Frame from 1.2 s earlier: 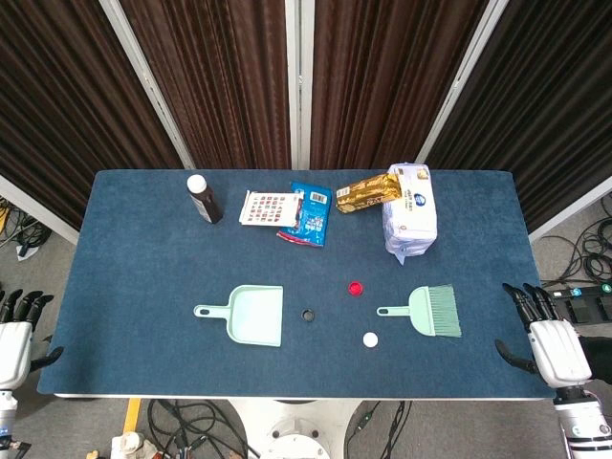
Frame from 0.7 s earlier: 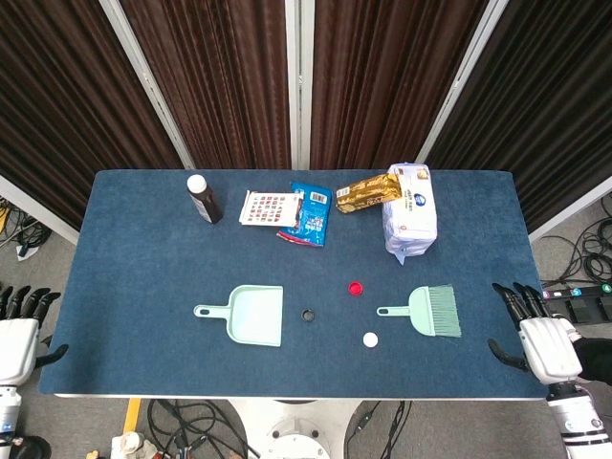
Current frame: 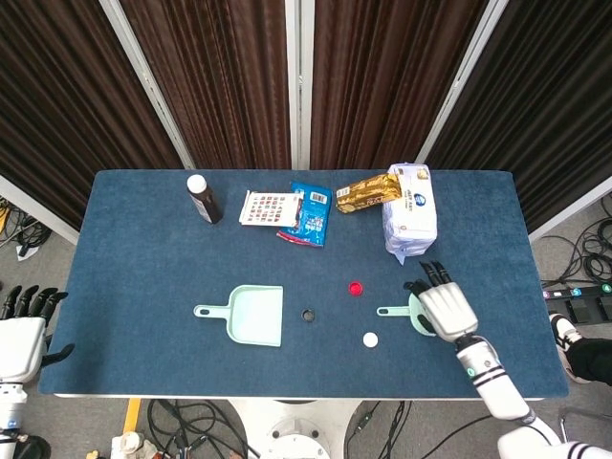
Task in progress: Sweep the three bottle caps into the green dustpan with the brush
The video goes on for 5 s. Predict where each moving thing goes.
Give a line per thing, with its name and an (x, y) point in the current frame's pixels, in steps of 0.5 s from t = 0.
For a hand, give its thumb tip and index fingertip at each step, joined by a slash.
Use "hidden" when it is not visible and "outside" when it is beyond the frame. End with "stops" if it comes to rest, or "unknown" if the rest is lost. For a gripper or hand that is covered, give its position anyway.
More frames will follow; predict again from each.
green hand brush: (425, 311) (425, 311) (425, 311) (425, 311) (424, 299) (424, 279) (428, 268) (427, 273) (427, 275) (423, 278) (380, 291)
left robot hand: (74, 344)/(67, 294) (74, 346)/(67, 296) (74, 346)/(67, 296) (74, 346)/(67, 296) (97, 333)/(95, 289) (136, 313)/(142, 278) (189, 319)/(197, 289) (205, 323)/(210, 300) (209, 322)/(214, 301) (213, 320)/(217, 300) (214, 320)/(218, 300)
right robot hand: (419, 317)/(404, 285) (396, 318)/(384, 294) (395, 318)/(384, 296) (395, 319)/(385, 297) (397, 308)/(390, 285) (400, 288)/(395, 265) (404, 276)/(399, 254) (403, 279)/(398, 257) (403, 281)/(399, 259) (401, 285)/(395, 263) (359, 297)/(352, 276)

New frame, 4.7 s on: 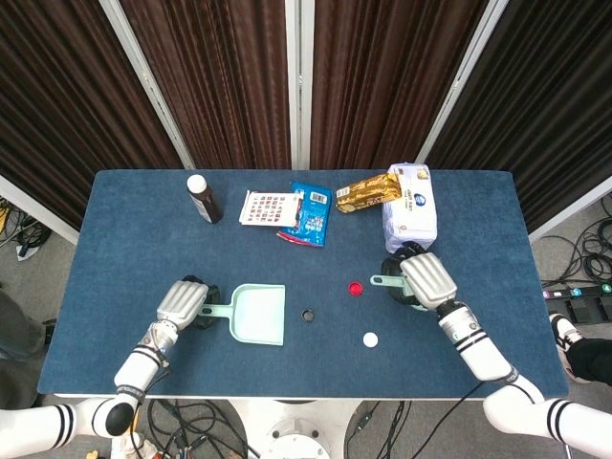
green hand brush: (410, 284) (361, 296) (321, 311) (336, 321) (361, 335) (338, 328) (301, 314) (273, 310) (284, 304) (354, 301) (384, 304)
green dustpan: (249, 314) (250, 315) (251, 314) (258, 316) (263, 317) (263, 317) (266, 318) (267, 318) (268, 317) (267, 313) (267, 312)
red bottle cap: (356, 288) hidden hidden (305, 313) (305, 313) (305, 313) hidden hidden hidden (268, 313) (268, 313)
black bottle cap: (308, 315) (308, 315) hidden (298, 324) (298, 324) (298, 324) hidden hidden (262, 328) (259, 325) (258, 324)
white bottle cap: (370, 339) (370, 339) (370, 339) (370, 339) hidden hidden hidden hidden (274, 333) stops
left robot hand: (213, 320)/(217, 300) (215, 320)/(219, 300) (217, 317)/(223, 297) (223, 320)/(228, 299) (228, 319)/(233, 298) (228, 319)/(233, 299) (230, 320)/(236, 300) (233, 320)/(238, 300) (233, 317)/(239, 295) (229, 314)/(240, 282) (204, 298)/(213, 261)
right robot hand: (389, 290)/(384, 268) (338, 302)/(330, 281) (299, 317)/(290, 296) (314, 327)/(306, 305) (338, 339)/(333, 317) (318, 330)/(312, 309) (280, 316)/(275, 299) (255, 313)/(251, 295) (265, 308)/(261, 288) (333, 311)/(324, 289) (372, 312)/(355, 276)

